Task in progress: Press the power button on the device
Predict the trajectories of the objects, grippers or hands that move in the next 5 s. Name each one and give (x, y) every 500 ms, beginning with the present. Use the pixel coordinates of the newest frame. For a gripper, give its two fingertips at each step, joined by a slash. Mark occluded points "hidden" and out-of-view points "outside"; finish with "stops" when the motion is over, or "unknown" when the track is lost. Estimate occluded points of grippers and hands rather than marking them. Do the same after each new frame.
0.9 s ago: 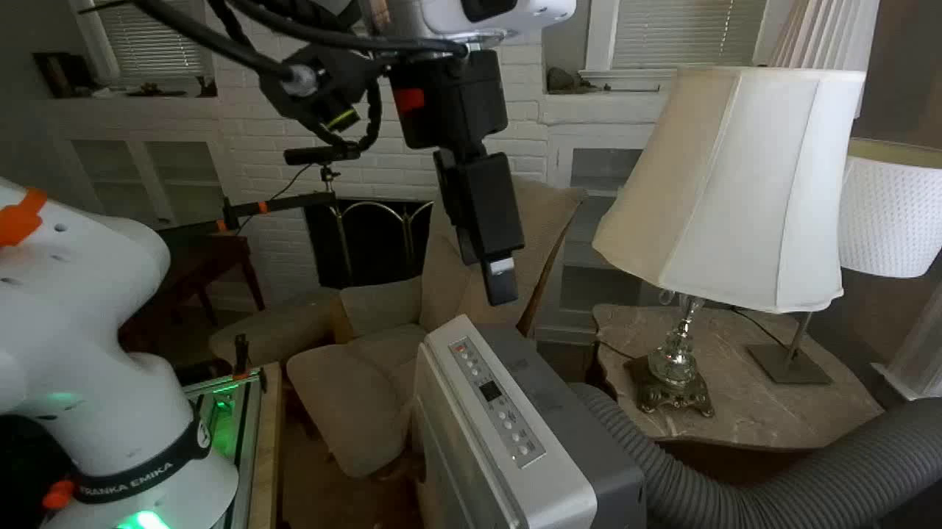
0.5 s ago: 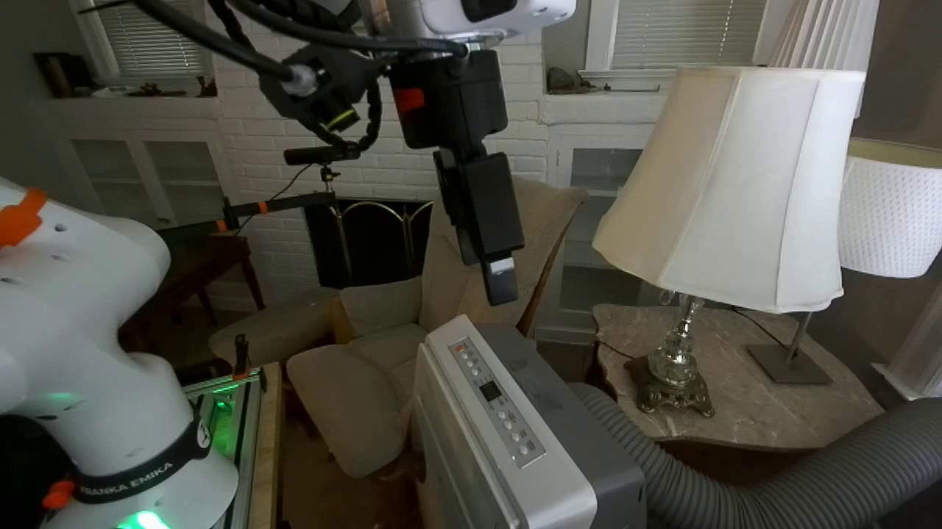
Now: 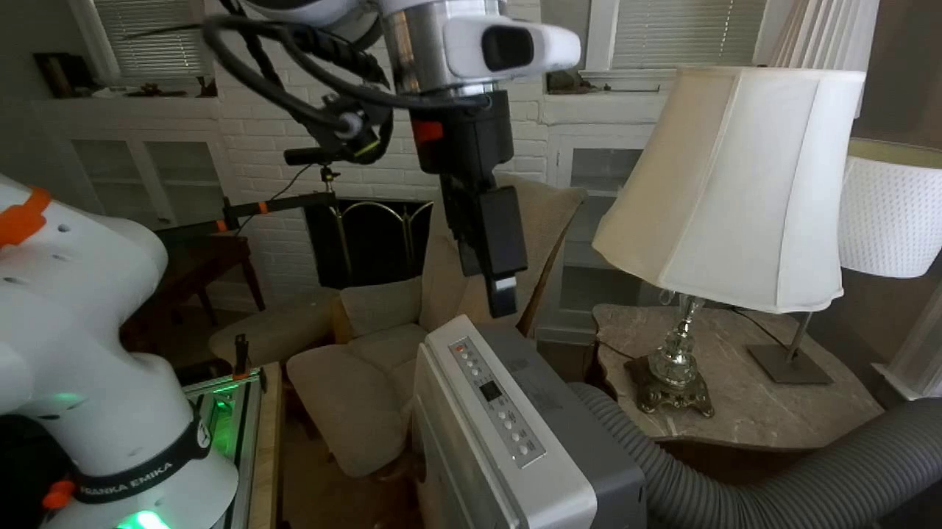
gripper: (505, 315)/(476, 278) (526, 344)/(492, 310) (522, 380)/(508, 364) (507, 408)/(506, 408) (489, 424)/(488, 423) (489, 420)/(489, 419) (498, 425)/(498, 425) (502, 433)/(502, 433) (507, 438)/(507, 437) (510, 438)/(509, 438) (514, 444)/(514, 443)

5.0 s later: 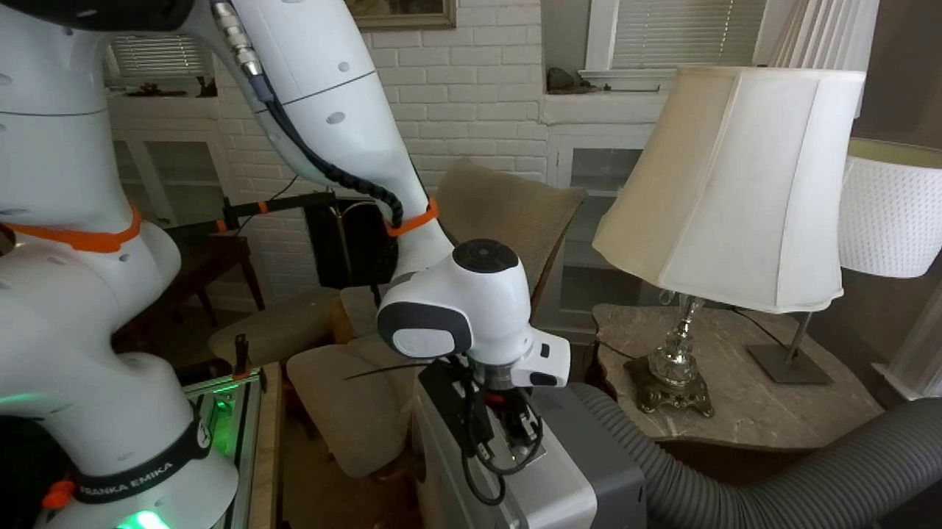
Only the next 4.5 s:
gripper: (514, 444)/(514, 443) (514, 443)/(514, 443) (514, 443)/(514, 442) (515, 443)/(515, 443) (512, 426)/(512, 425) (506, 447)/(492, 427) (460, 409)/(439, 366) (440, 385)/(421, 339) (440, 384)/(421, 338) unknown

